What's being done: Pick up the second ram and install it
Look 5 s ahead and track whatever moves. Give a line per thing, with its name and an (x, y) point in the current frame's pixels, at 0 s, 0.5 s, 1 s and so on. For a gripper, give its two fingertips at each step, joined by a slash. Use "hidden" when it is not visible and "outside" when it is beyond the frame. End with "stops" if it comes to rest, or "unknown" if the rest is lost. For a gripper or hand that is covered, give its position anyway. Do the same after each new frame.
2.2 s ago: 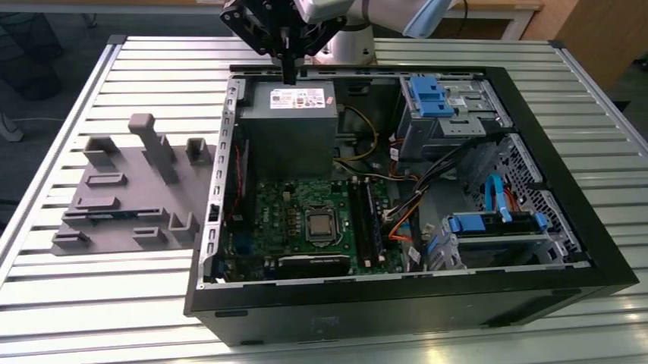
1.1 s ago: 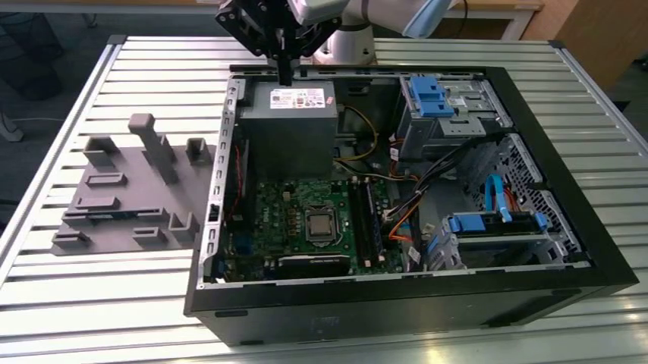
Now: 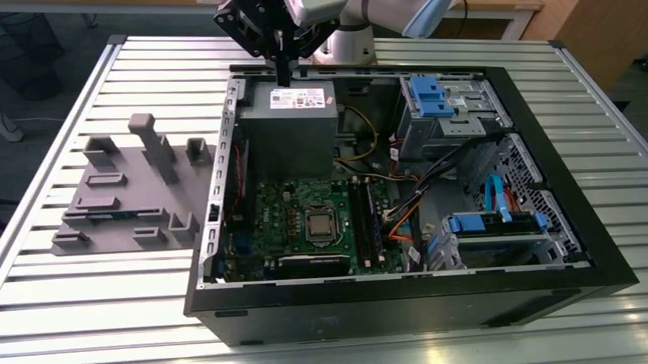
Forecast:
gripper: (284, 84)/(283, 84) (283, 84)/(283, 84) (282, 85)/(281, 85) (281, 86)/(280, 86) (278, 87)/(277, 87) (272, 90)/(272, 90) (272, 91)/(271, 91) (270, 91)/(269, 91) (264, 91)/(263, 91) (257, 92)/(257, 92) (245, 95)/(245, 95)

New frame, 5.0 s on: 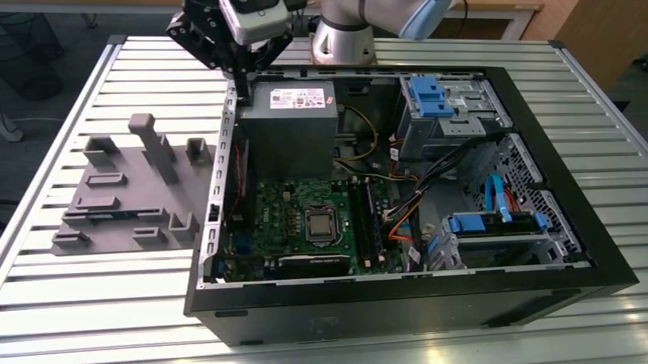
gripper: (245, 95)/(245, 95) (227, 96)/(227, 95) (213, 96)/(212, 96) (203, 96)/(202, 96) (197, 97)/(196, 97) (193, 97)/(192, 97) (190, 97)/(190, 97) (189, 97)/(188, 97) (188, 97)/(188, 97) (188, 97)/(188, 97) (179, 98)/(179, 98)

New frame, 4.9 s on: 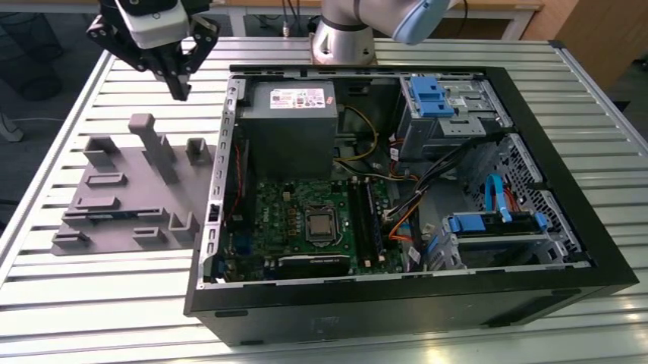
gripper: (182, 97)/(182, 97) (173, 102)/(172, 102) (164, 106)/(164, 106) (153, 107)/(152, 107) (142, 109)/(142, 109) (133, 115)/(133, 115) (125, 124)/(124, 124) (109, 129)/(109, 129) (91, 133)/(90, 133) (75, 137)/(75, 137) (63, 139)/(63, 139)

